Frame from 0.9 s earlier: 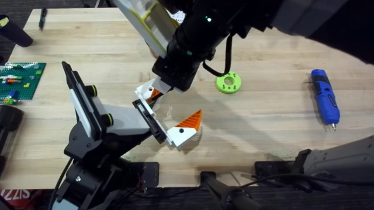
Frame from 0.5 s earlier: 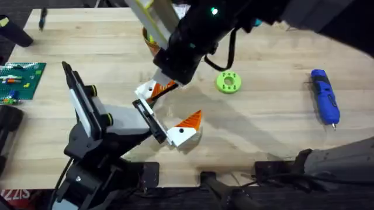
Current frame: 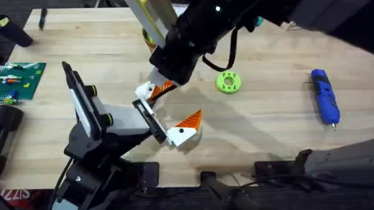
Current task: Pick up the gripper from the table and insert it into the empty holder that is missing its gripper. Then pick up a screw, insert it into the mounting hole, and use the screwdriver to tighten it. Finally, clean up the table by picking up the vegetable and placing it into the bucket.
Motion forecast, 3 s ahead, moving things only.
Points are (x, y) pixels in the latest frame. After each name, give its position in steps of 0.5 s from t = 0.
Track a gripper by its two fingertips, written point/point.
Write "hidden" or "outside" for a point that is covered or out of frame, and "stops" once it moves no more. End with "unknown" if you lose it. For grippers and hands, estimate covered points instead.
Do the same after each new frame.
right gripper: (155, 81)/(158, 83) (154, 84)/(157, 86) (153, 87)/(156, 89) (152, 90)/(155, 92) stops

